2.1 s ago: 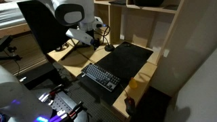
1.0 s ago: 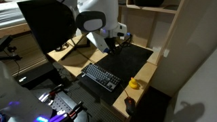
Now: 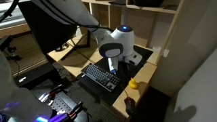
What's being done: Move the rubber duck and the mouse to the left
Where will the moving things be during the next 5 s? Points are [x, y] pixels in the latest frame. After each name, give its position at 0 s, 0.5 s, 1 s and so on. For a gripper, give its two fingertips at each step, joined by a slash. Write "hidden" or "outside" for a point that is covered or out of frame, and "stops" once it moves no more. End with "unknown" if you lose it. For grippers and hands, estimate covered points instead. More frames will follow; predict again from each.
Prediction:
yellow rubber duck: [133, 83] [133, 83] [133, 83] [133, 83] [133, 83] [133, 83] [134, 83] [131, 76] [120, 61] [113, 58] [98, 50]
gripper: [128, 79]/[125, 69] [129, 81]/[127, 72] [129, 85]/[131, 76] [131, 82]/[136, 73] [128, 85]/[134, 78] [129, 86]/[136, 80] [131, 85]/[135, 82] [131, 75]/[133, 73] [118, 60]/[119, 57] [113, 58]/[114, 56] [98, 50]/[97, 48]

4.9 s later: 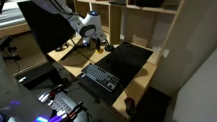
yellow rubber duck: [99, 50] [95, 50] [89, 54] [92, 57] stops
gripper: [99, 51]/[99, 49] [96, 50]/[95, 48] [90, 54]/[89, 53] [91, 56]/[91, 55] [92, 55]/[90, 51] [103, 49]/[102, 43] [109, 50]/[110, 43] [120, 60]/[124, 52] [126, 70]/[133, 61] [127, 82]/[138, 75] [126, 92]/[138, 87]

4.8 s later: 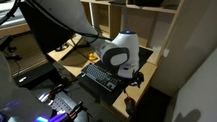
black and red wired mouse: [130, 105] [130, 105] [130, 105] [130, 105] [130, 105] [131, 107] [132, 108] [135, 98] [138, 80] [133, 67] [122, 56]
gripper: [126, 92]/[139, 86] [126, 92]/[138, 87] [125, 100]/[137, 97] [125, 101]/[138, 98] [122, 103]/[134, 100] [125, 107]/[137, 105] [126, 109]/[136, 107] [127, 109]/[136, 106] [133, 84]/[141, 80] [131, 73]/[138, 67] [115, 55]/[119, 49]

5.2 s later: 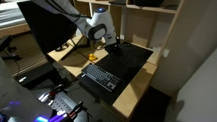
black and red wired mouse: [118, 52] [111, 49] [105, 47] [101, 50] [101, 54] [103, 57] [104, 59] stops
gripper: [114, 54]/[118, 48] [105, 50]/[109, 44] [103, 48]/[106, 42] [97, 53]/[99, 48] [97, 54]/[99, 50] [101, 62]/[104, 58] [101, 62]/[105, 58] [100, 61]/[104, 57] [98, 61]/[103, 57] [100, 60]/[105, 55] [100, 59]/[104, 55]

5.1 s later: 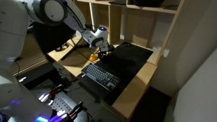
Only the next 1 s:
gripper: [101, 59]/[105, 54] [102, 51]/[106, 44] [98, 36]/[103, 29]

